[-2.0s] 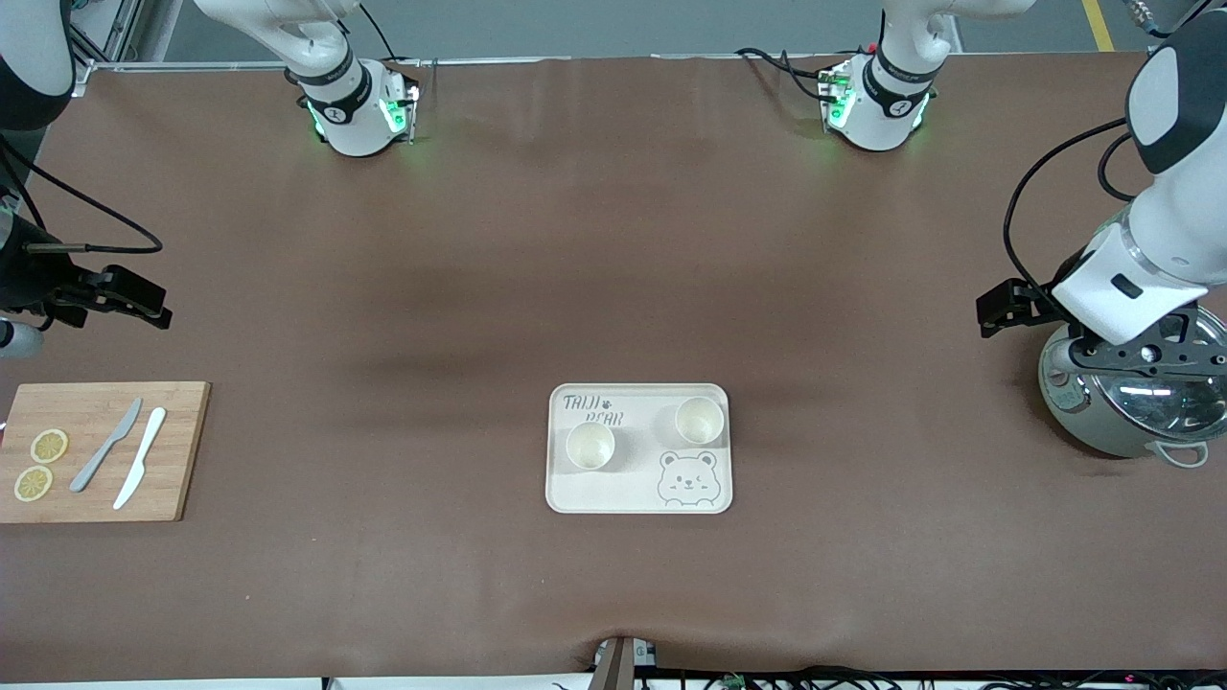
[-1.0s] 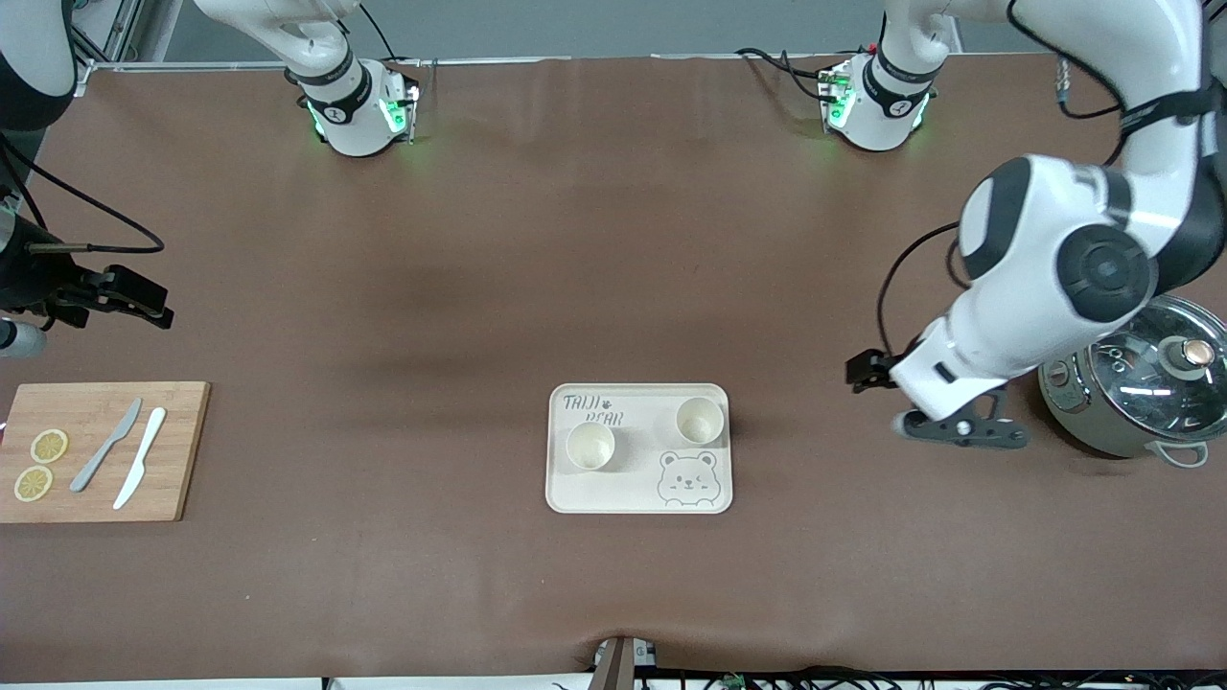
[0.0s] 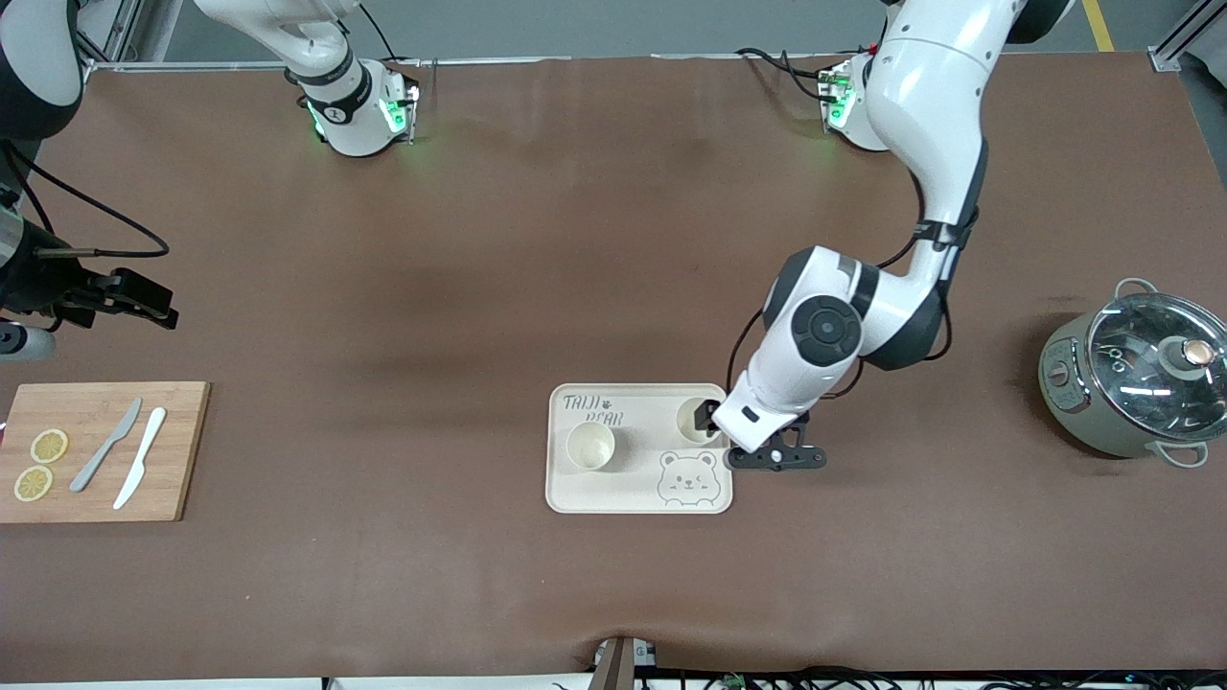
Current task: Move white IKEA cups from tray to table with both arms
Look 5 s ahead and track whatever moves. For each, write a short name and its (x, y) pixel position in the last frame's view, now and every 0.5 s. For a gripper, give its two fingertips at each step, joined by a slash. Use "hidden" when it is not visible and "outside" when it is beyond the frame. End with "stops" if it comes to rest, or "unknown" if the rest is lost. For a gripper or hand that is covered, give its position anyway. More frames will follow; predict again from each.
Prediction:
white cup: (700, 420) (700, 420) (700, 420) (700, 420) (700, 420) (701, 418) (715, 413) (772, 387) (815, 368) (840, 358) (865, 347)
robot's left gripper: (708, 431)/(764, 431) (685, 421)/(739, 420) (694, 421)/(747, 418) (696, 418)/(749, 415) (705, 416)/(735, 413) (718, 418)/(720, 418) (728, 416)/(730, 416) (798, 385)/(800, 385) (864, 355)/(866, 356) (892, 336)/(894, 336) (885, 348)/(887, 348)
robot's right gripper: (96, 321)/(172, 322) (95, 321)/(172, 322) (96, 321)/(172, 322) (106, 326)/(183, 325) (219, 318)/(289, 322) (406, 398)/(467, 409) (506, 432)/(560, 443) (519, 439)/(571, 449) (529, 439)/(581, 447) (539, 437)/(590, 443) (553, 437)/(589, 441)

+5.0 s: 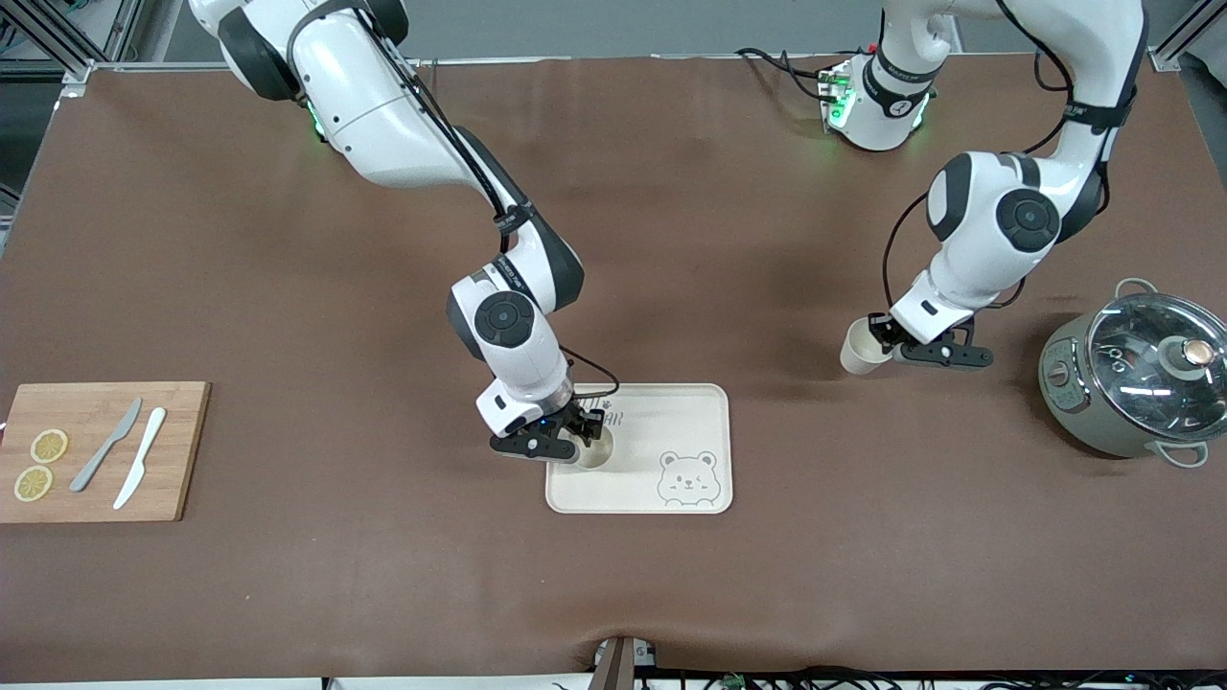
white cup: (591, 447) (591, 441) (573, 436) (438, 416) (335, 415) (335, 423) (342, 419) (346, 422) stops
robot's left gripper: (884, 349)/(886, 349) (886, 358)/(888, 358) (888, 359)/(890, 359) (886, 362)/(888, 362) (874, 370)/(908, 374) (887, 364)/(943, 369) (930, 400)/(991, 394) (936, 402)/(998, 394) (937, 406)/(1001, 400) (928, 365)/(995, 369) (939, 345)/(1009, 350)
robot's right gripper: (554, 437)/(589, 441) (572, 441)/(573, 441) (562, 440)/(563, 440) (426, 417)/(428, 417) (304, 420)/(306, 420) (317, 429)/(319, 429) (324, 426)/(326, 426) (332, 432)/(333, 432) (326, 434)/(340, 432) (276, 436)/(331, 426) (172, 374)/(243, 372)

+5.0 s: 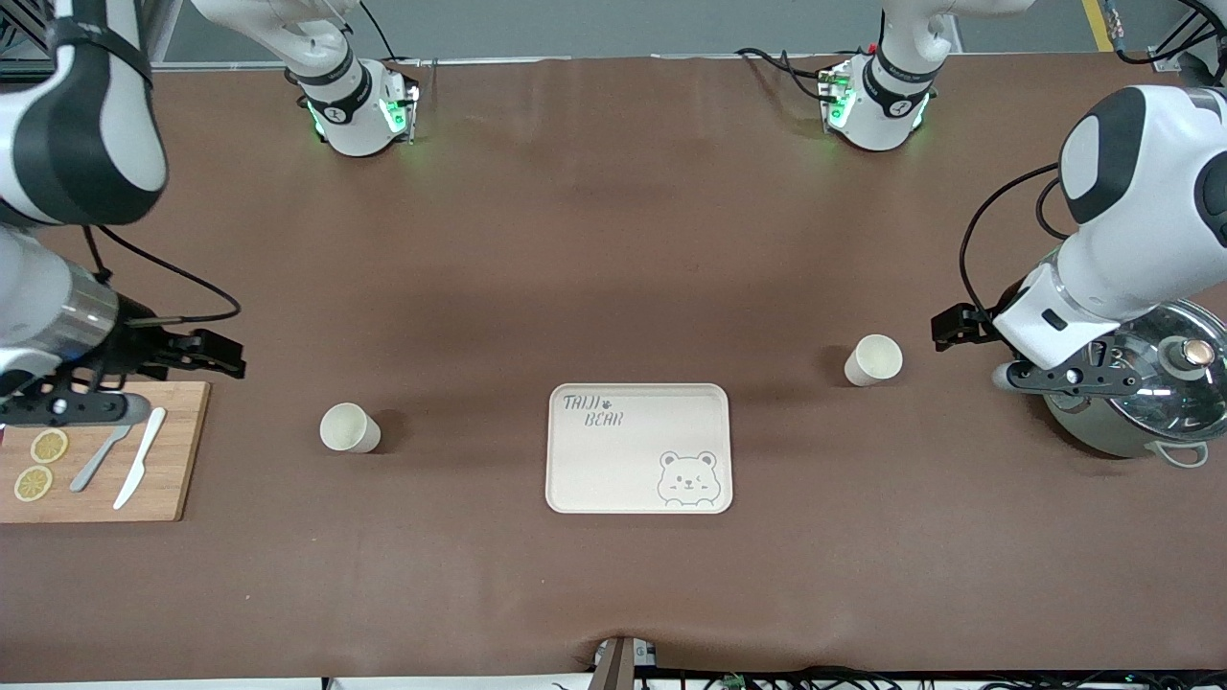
robot's left gripper: (939, 345)/(1009, 350) (953, 349)/(1026, 354) (965, 351)/(1040, 355) (966, 350)/(1042, 354) (989, 332)/(1070, 336) (991, 328)/(1073, 332) (999, 327)/(1080, 331) (991, 314)/(1070, 318) stops
robot's right gripper: (167, 373)/(239, 370) (63, 337)/(138, 342) (70, 333)/(144, 338) (84, 332)/(158, 336) (98, 327)/(170, 330) (104, 328)/(176, 331) (108, 328)/(180, 331) (109, 329)/(181, 332) (111, 330)/(183, 332) (118, 330)/(190, 332) (123, 332)/(195, 333)

